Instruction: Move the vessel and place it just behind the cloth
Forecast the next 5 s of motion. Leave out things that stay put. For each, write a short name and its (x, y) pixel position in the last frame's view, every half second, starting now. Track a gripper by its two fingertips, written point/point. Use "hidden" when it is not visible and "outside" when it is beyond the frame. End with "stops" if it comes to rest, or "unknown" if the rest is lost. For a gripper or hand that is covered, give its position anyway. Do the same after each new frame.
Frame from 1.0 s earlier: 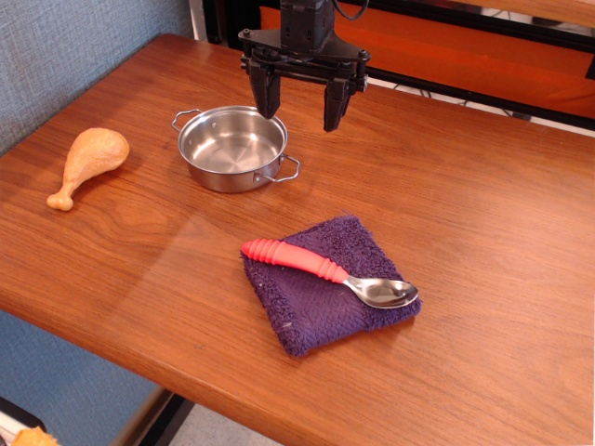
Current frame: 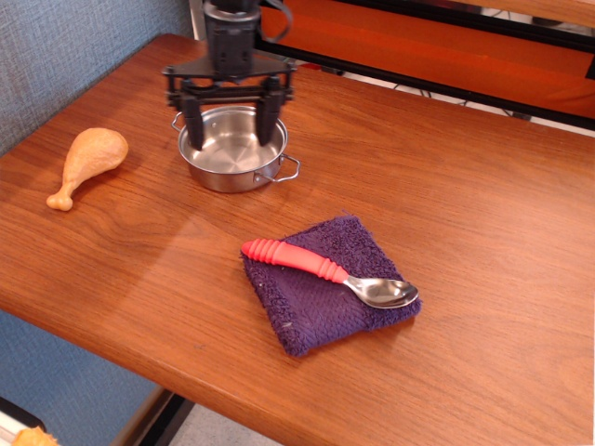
small steel pot: (234, 149) (234, 149) (234, 149) (232, 149) (229, 150) (239, 142) (289, 119) (371, 152) (440, 190) (474, 219) (485, 230)
black robot gripper: (197, 149)/(263, 144) (170, 157)/(231, 146) (166, 170)/(223, 153) (170, 181)/(216, 165) (180, 190)/(206, 176) (191, 173)/(207, 164) (236, 151)/(251, 144) (306, 178)/(322, 173) (366, 211)/(387, 208) (401, 234)/(420, 232) (414, 242)/(433, 242)

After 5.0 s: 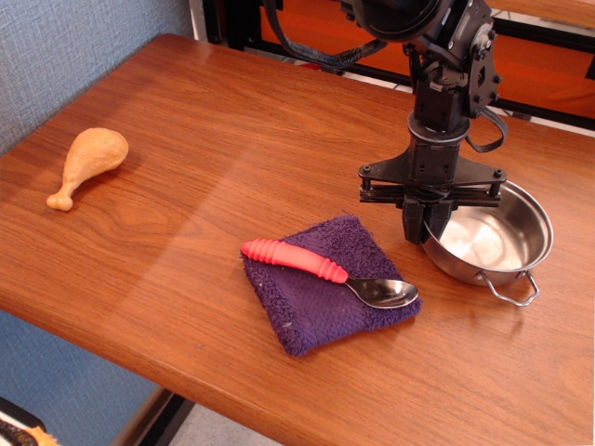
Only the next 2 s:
black robot gripper: (414, 242)/(433, 242) (395, 240)/(434, 244) (373, 228)/(443, 240) (357, 192)/(431, 216) (327, 185)/(412, 212)

